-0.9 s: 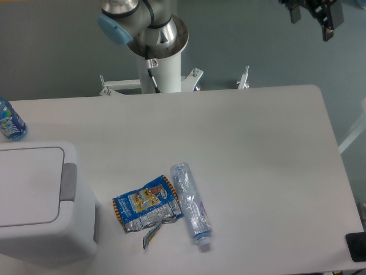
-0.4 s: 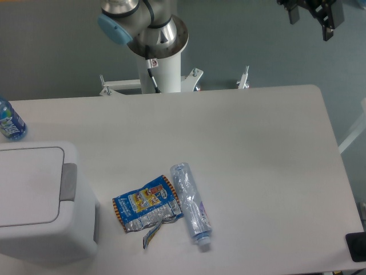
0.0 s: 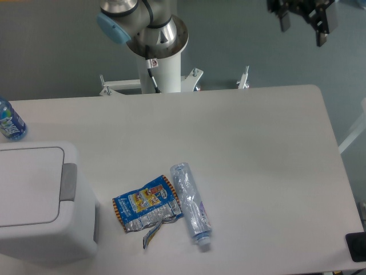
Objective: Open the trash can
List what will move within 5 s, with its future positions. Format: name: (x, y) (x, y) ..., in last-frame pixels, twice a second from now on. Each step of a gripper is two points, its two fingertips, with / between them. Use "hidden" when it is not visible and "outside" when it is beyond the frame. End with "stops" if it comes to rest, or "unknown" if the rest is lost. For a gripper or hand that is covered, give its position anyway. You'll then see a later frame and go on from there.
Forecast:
gripper: (329, 38)/(295, 25) (304, 74)/(259, 71) (233, 126)/(184, 128) (168, 159)/(119, 156) (134, 181)/(86, 175) (131, 185)/(84, 179) (127, 187)/(80, 181) (124, 189)/(77, 183) stops

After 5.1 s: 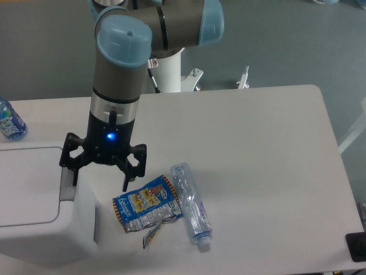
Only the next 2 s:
gripper: (126, 191)/(79, 185) (126, 192)/(80, 186) (126, 192)/(80, 186) (151, 184)/(99, 180) (264, 142)/(213, 150)

